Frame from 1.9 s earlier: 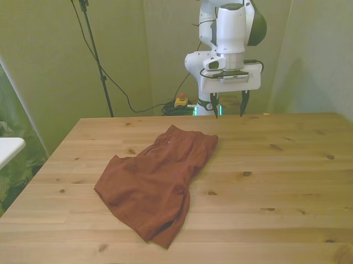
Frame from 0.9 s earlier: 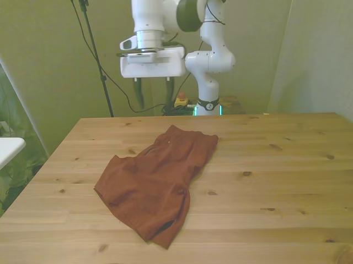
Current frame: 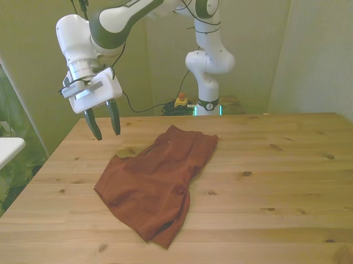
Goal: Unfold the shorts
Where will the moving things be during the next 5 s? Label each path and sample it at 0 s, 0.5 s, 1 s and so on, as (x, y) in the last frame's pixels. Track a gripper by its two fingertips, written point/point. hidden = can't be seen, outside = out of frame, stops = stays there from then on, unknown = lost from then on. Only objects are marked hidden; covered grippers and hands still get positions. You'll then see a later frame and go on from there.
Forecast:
rust-brown shorts: (157, 182) (157, 182) (157, 182) (157, 182) (157, 182) (157, 180) (156, 175) (156, 169) (158, 171) (162, 191) (170, 195)
gripper: (101, 140)/(117, 135) (103, 158)/(118, 154) (113, 173)/(129, 169) (118, 175)/(130, 172) (122, 175)/(127, 174) (125, 158)/(125, 158) (140, 127)/(140, 127) (163, 110)/(163, 110) (173, 105)/(173, 105) (211, 145)/(211, 145) (255, 186)/(255, 186)

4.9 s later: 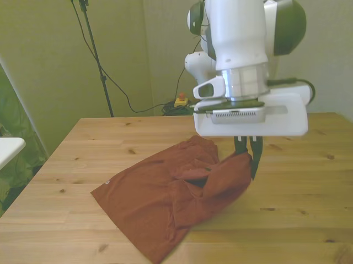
gripper: (252, 176)/(252, 176) (253, 210)/(253, 210) (256, 206)/(268, 209) (248, 191)/(276, 195) (221, 157)/(256, 158) (170, 140)/(197, 139) (163, 144)/(187, 141) (155, 160)/(179, 157) (163, 173)/(188, 168) (170, 174)/(187, 171) (181, 167)/(186, 166)

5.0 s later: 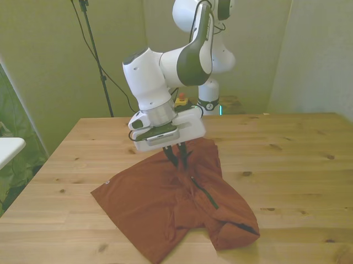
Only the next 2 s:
rust-brown shorts: (174, 199) (181, 194) (196, 191) (211, 189) (210, 189)
gripper: (181, 167)/(186, 166) (220, 139)/(221, 138) (283, 139)/(283, 139) (274, 150)/(274, 150) (268, 150)/(275, 148)

